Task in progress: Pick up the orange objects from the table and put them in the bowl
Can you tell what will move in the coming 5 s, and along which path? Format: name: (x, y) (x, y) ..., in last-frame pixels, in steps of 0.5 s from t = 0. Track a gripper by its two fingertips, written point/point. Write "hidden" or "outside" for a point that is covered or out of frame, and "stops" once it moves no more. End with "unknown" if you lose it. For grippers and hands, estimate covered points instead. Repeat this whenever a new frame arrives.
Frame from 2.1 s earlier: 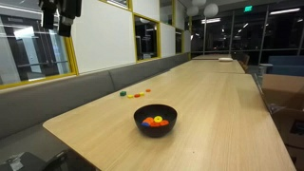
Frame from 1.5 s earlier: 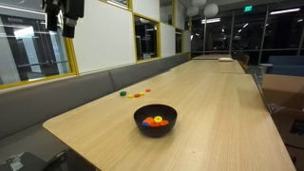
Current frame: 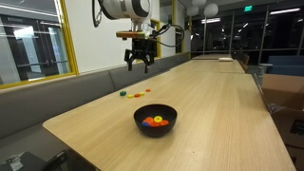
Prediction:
gripper: (146, 74)/(131, 71) (146, 80)/(134, 77) (147, 88)/(136, 85) (147, 95)/(137, 92) (142, 94)/(133, 91) (141, 96)/(132, 95) (142, 96)/(133, 94) (142, 94)/(133, 93) (144, 95)/(135, 92) (145, 97)/(137, 95) (144, 97)/(136, 95)

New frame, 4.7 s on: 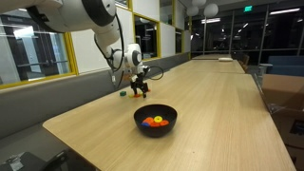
red-orange disc: (137, 95) (137, 95) (137, 95) (137, 95) (137, 95) (137, 95) (137, 95) (137, 96) (140, 95) (151, 91) (158, 92)
gripper: (145, 97)/(136, 95) (143, 97)/(135, 95) (143, 97)/(135, 95) (143, 98)/(135, 95) (143, 98)/(135, 95) (143, 97)/(135, 95) (142, 97)/(136, 95) (141, 96)/(138, 95) (144, 95)/(140, 94) (156, 89)/(152, 88) (164, 92)/(161, 91)

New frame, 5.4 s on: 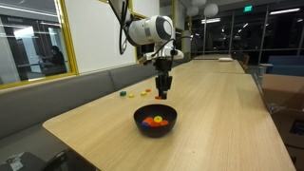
red-orange disc: (159, 98) (158, 115) (159, 119) stops
gripper: (164, 99)/(161, 99) (163, 106)/(160, 105) (168, 102)/(161, 99) (166, 90)/(158, 86) (160, 88)/(151, 85) (157, 88)/(147, 86) (152, 88)/(142, 86) (154, 87)/(143, 86) (157, 88)/(147, 88) (156, 88)/(145, 87) (154, 91)/(143, 89)

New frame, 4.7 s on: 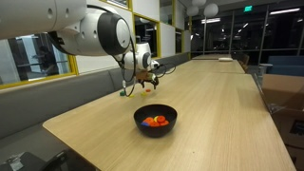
orange disc: (148, 90) (148, 90) (148, 90) (148, 90) (148, 90) (148, 90) (148, 90) (148, 90) (148, 90) (150, 89) (154, 84)

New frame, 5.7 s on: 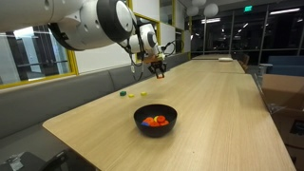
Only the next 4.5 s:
orange disc: (161, 77) (166, 79) (171, 86) (170, 94) (163, 97) (158, 113) (155, 124) stops
gripper: (163, 77)/(158, 78) (170, 79)/(164, 80) (177, 87)/(171, 88) (176, 97)/(168, 98) (168, 100)/(160, 100) (168, 100)/(152, 98) (172, 84)/(152, 84) (162, 67)/(144, 67) (147, 63)/(131, 62) (117, 65)/(99, 62)

